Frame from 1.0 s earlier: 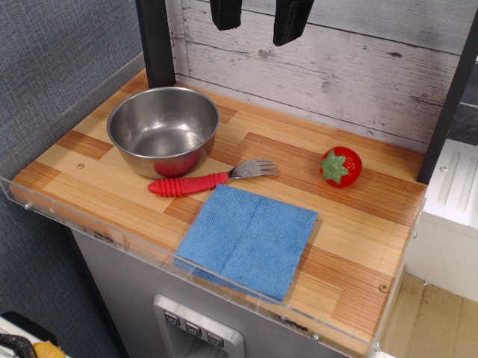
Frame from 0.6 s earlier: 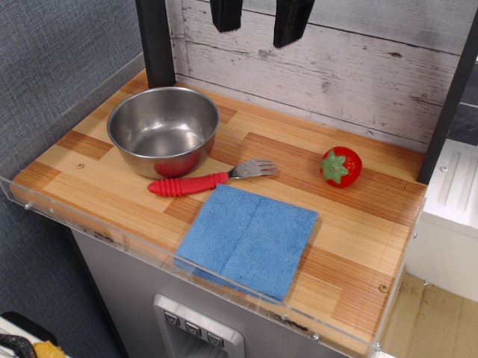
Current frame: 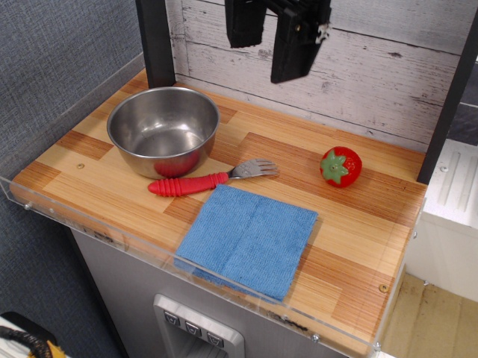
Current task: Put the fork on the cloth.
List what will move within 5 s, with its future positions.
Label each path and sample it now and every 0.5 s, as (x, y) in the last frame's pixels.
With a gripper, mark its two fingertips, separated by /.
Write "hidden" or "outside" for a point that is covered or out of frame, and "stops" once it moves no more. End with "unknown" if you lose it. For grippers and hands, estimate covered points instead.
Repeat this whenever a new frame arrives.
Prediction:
fork with red handle: (212, 179) (212, 179) (212, 179) (212, 179) (212, 179) (212, 178) (212, 179) (211, 177) (211, 177) (209, 164) (203, 140)
steel bowl: (164, 132) (164, 132) (164, 132) (164, 132) (154, 119) (149, 113) stops
black robot gripper: (245, 44)/(288, 78) (212, 100)/(245, 146) (178, 160)/(202, 210) (180, 159)/(202, 203) (169, 156)/(190, 194) (162, 161)/(180, 200) (167, 175)/(181, 213) (167, 184)/(182, 213) (164, 193)/(178, 210) (159, 181)/(175, 198) (152, 160)/(170, 175)

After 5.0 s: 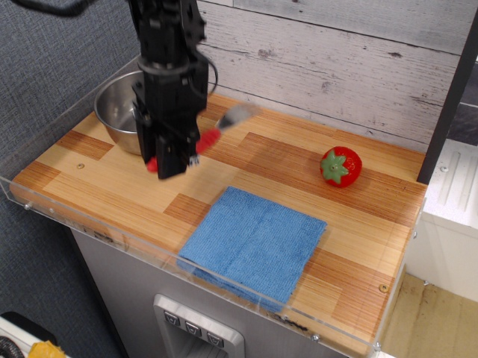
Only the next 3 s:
fork with red handle: (203, 140) (258, 150) (309, 181) (290, 209) (270, 238) stops
black robot gripper: (152, 160)/(170, 175) (202, 168)/(220, 186) (244, 196)/(262, 219) (229, 219)/(248, 245) (214, 242)/(234, 271) (198, 191)/(225, 229) (181, 140)/(216, 186)

